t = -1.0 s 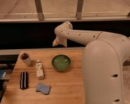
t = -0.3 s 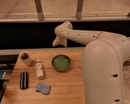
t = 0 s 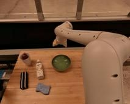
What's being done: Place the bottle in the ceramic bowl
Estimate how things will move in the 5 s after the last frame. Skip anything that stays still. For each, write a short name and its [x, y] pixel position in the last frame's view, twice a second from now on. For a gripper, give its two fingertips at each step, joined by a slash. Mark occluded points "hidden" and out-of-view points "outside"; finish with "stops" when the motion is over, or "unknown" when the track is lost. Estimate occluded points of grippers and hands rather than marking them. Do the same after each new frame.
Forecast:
robot's right gripper: [54, 46]/[65, 46] [54, 46]/[65, 46] [54, 46]/[65, 46] [50, 45]/[62, 45] [37, 51]/[49, 48] [37, 51]/[48, 48] [35, 58]/[46, 55] [32, 64]/[44, 61] [33, 65]/[44, 62] [33, 68]/[44, 64] [34, 70]/[41, 67]

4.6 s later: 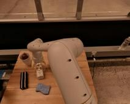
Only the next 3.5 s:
white labeled bottle: [40, 70] [40, 71] [42, 69] [49, 66] [55, 63] [59, 60] stops
robot's right gripper: [33, 69]/[44, 65] [35, 70]/[41, 68] [38, 68]/[39, 67] [42, 59]/[43, 59] [53, 56]/[54, 56] [59, 57]/[60, 57] [57, 57]/[62, 57] [54, 57]/[66, 57]

